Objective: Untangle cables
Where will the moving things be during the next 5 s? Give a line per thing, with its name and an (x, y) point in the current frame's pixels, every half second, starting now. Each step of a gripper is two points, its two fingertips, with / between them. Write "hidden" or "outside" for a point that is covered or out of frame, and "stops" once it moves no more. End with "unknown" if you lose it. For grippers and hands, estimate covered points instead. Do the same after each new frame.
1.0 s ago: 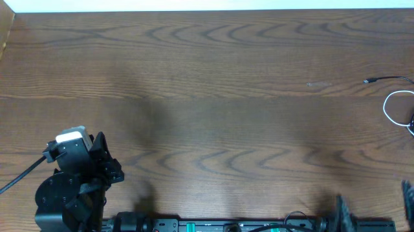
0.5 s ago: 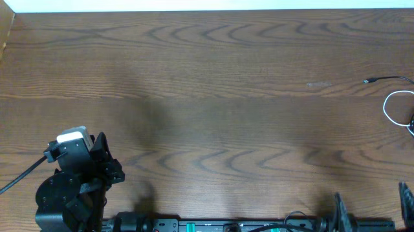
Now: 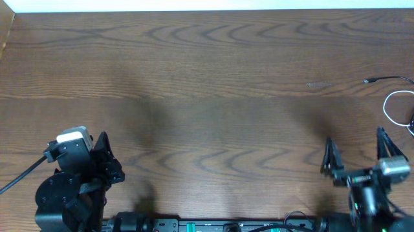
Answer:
robot's left gripper: (92, 136)/(104, 133) (90, 136)/(107, 133) (90, 136)/(107, 133) (90, 136)/(108, 133) (88, 137)/(110, 133) (87, 137)/(111, 132) (105, 122)/(129, 118) (131, 132)/(160, 128) (140, 119)/(168, 116) (134, 120)/(164, 120) (115, 128)/(145, 123)
robot's right gripper: (330, 133)/(376, 127) (339, 119)/(373, 128) (337, 123)/(367, 135) (337, 125)/(363, 139) (337, 125)/(363, 139) (329, 125)/(356, 136) stops

